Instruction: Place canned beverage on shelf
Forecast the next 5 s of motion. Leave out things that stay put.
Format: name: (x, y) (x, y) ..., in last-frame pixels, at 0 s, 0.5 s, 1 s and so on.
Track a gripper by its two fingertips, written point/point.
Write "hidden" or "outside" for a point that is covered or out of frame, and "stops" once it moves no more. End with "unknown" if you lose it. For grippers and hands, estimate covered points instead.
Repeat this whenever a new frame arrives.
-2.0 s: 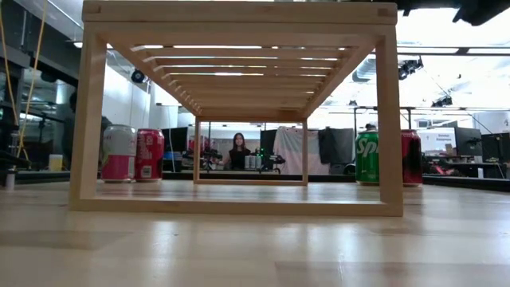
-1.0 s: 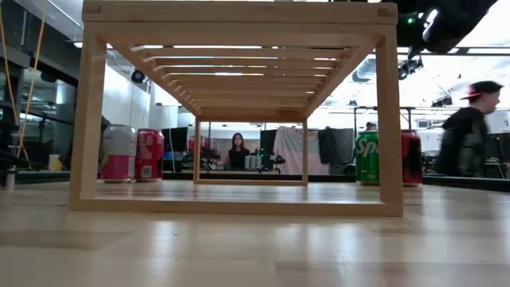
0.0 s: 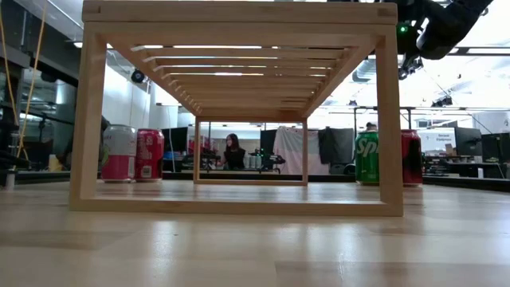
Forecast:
black robot gripper: (301, 56)/(316, 61) (301, 56)/(316, 61) (301, 56)/(316, 61) (305, 43)/(319, 48) (307, 25)/(320, 31) outside outside outside outside outside outside

